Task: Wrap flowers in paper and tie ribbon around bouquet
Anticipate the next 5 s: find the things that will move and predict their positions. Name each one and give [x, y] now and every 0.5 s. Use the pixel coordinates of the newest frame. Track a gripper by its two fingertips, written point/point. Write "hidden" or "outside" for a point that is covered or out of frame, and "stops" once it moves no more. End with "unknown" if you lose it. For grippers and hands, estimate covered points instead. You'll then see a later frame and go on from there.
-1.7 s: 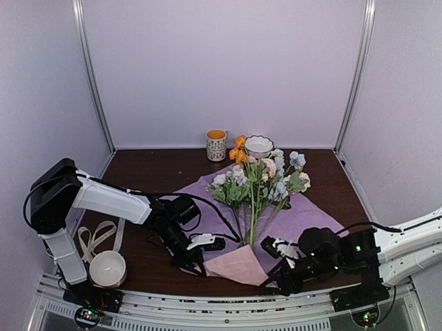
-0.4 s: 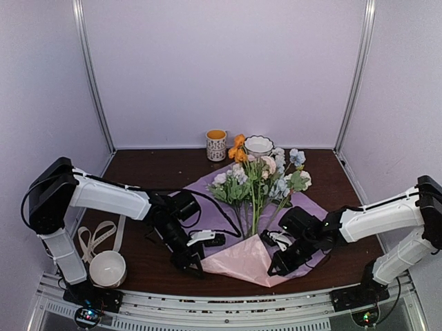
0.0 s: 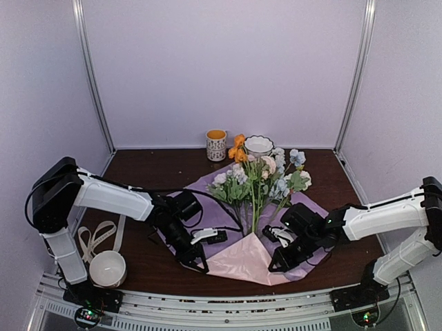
purple and pink wrapping paper: [244, 229] [244, 229] [244, 229] [244, 230] [244, 230] [244, 230] [245, 230] [247, 229] [254, 230] [270, 234] [267, 230]
pale lavender flower bunch: [231, 191] [231, 191] [231, 191] [231, 191] [231, 191] [231, 191] [231, 191] [231, 191] [233, 191] [243, 189] [244, 191]
robot's left gripper: [207, 271]/[207, 271] [204, 274]/[204, 274] [204, 274]/[204, 274] [204, 273]/[204, 274] [183, 221]/[199, 230] [135, 211]/[159, 209] [146, 209]/[161, 205] [159, 212]/[159, 212] [193, 180]/[193, 180] [249, 161]/[249, 161] [260, 170]/[260, 170]
robot's right gripper: [270, 269]/[270, 269] [271, 263]/[273, 262] [261, 240]/[264, 239] [238, 270]/[238, 270] [237, 271]/[237, 271] [235, 260]/[236, 260] [235, 260]/[235, 260] [236, 261]/[236, 261] [236, 260]/[236, 260] [238, 260]/[238, 260] [247, 251]/[247, 251]

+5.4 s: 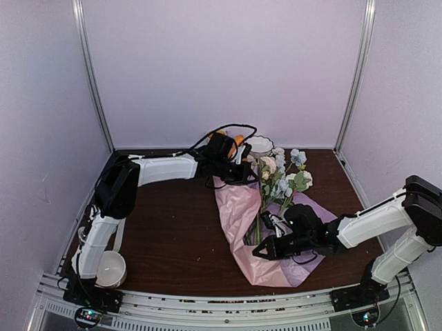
purple and pink wrapping paper: [267, 228] [262, 229] [258, 230] [253, 229] [250, 229] [245, 230] [240, 232] [237, 234] stops
orange flower stem: [246, 177] [245, 177] [244, 178] [244, 178] [244, 178] [244, 178] [241, 179] [238, 180] stops
pale lavender flower bunch: [242, 192] [232, 193] [228, 194] [227, 194] [227, 194] [226, 195] [223, 196] [220, 198] stops
pink flower stem: [262, 181] [260, 181] [259, 182] [259, 182] [259, 182] [259, 182] [256, 184] [253, 185] stops
robot's left gripper: [258, 181]/[258, 181] [226, 194]/[226, 194] [178, 186]/[192, 191] [219, 238]/[224, 256] [215, 252]/[224, 266] [215, 271]/[215, 271] [209, 271]/[209, 271] [210, 269]/[210, 269] [200, 279]/[203, 281] [201, 282]/[201, 282] [204, 284]/[204, 284]
robot's right gripper: [253, 253]/[254, 253] [256, 254]/[259, 253] [252, 256]/[255, 255] [250, 258]/[254, 256] [251, 261]/[254, 259] [251, 264]/[255, 262] [263, 260]/[270, 255] [267, 272]/[268, 272] [266, 266]/[266, 266] [268, 266]/[271, 265] [258, 252]/[260, 250]

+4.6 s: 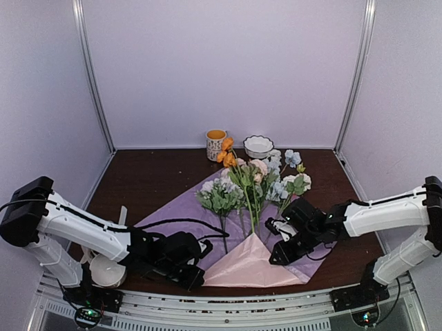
purple and pink wrapping paper: [236, 235] [237, 235] [240, 235] [241, 235] [240, 235] [240, 235] [240, 235] [240, 235] [240, 235] [241, 235] [247, 234]
robot's left gripper: [202, 283]/[202, 283] [205, 284]/[205, 284] [206, 285]/[206, 285] [206, 286]/[206, 286] [207, 286]/[207, 286] [206, 285]/[210, 287] [165, 245]/[191, 250] [155, 265]/[176, 264] [171, 272]/[188, 266] [181, 272]/[185, 269] [190, 256]/[190, 256]
robot's right gripper: [270, 262]/[274, 260] [243, 271]/[243, 271] [255, 285]/[255, 285] [288, 280]/[288, 280] [279, 266]/[279, 266] [236, 274]/[236, 274] [235, 276]/[235, 276] [234, 276]/[234, 276] stops

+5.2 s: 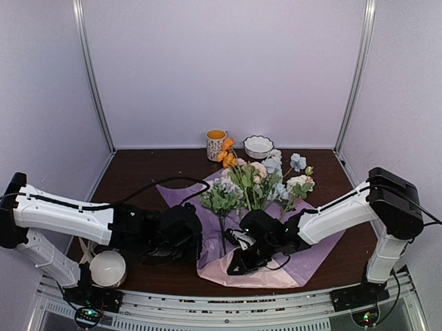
purple and pink wrapping paper: [254, 233] [264, 235] [265, 235] [264, 234] [264, 234] [264, 234] [264, 234] [264, 234] [265, 234] [267, 234] [269, 232]
robot's left gripper: [200, 248]/[200, 248] [232, 249]/[232, 249] [239, 255]/[239, 255] [237, 263]/[237, 263] [239, 262]/[239, 262] [239, 261]/[239, 261] [239, 261]/[239, 261] [241, 259]/[241, 259] [245, 253]/[251, 259] [257, 274]/[260, 280] [257, 278]/[260, 283]
robot's right gripper: [229, 272]/[229, 272] [226, 268]/[226, 268] [238, 254]/[238, 254] [255, 229]/[257, 230] [255, 222]/[259, 225] [257, 231]/[262, 235] [246, 237]/[251, 241] [241, 239]/[241, 239] [244, 237]/[244, 237] [247, 231]/[247, 231] [258, 224]/[258, 224]

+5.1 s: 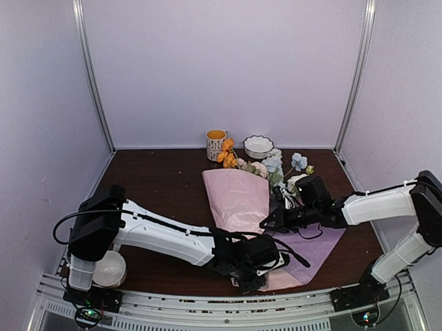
purple and pink wrapping paper: [269, 232] [270, 232] [270, 232] [271, 232] [272, 234] [274, 237] stops
robot's left gripper: [258, 278]/[260, 284] [271, 265]/[277, 282] [243, 251]/[254, 271] [249, 266]/[249, 266] [257, 276]/[257, 276] [259, 283]/[259, 283] [257, 281]/[257, 281] [255, 280]/[255, 280] [260, 283]/[260, 283] [257, 287]/[257, 289] [257, 287]/[257, 289]
robot's right gripper: [261, 225]/[261, 225] [264, 232]/[264, 232] [264, 231]/[264, 231] [264, 231]/[264, 231] [266, 232]/[267, 232] [290, 221]/[294, 222] [302, 278]/[302, 278] [292, 286]/[292, 286] [291, 278]/[291, 278] [282, 261]/[287, 263] [277, 265]/[283, 268]

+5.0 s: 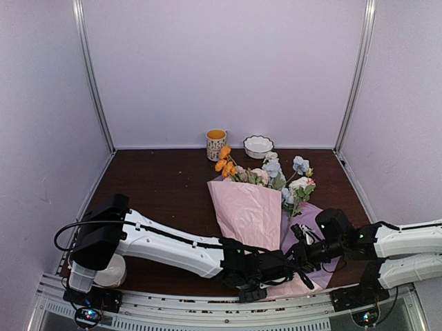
robot's left gripper: [257, 287]/[257, 289] [257, 286]/[258, 289] [258, 286]/[259, 290] [250, 246]/[257, 263] [203, 202]/[218, 207] [215, 201]/[223, 202] [208, 198]/[218, 199] [247, 208]/[256, 216] [248, 217]/[256, 224] stops
robot's right gripper: [277, 265]/[283, 268] [273, 269]/[279, 272] [270, 271]/[270, 271] [274, 274]/[274, 274] [274, 274]/[274, 274] [274, 274]/[274, 274] [276, 273]/[276, 273] [277, 272]/[277, 272] [280, 257]/[285, 256] [271, 286]/[272, 270] [274, 287]/[270, 272]

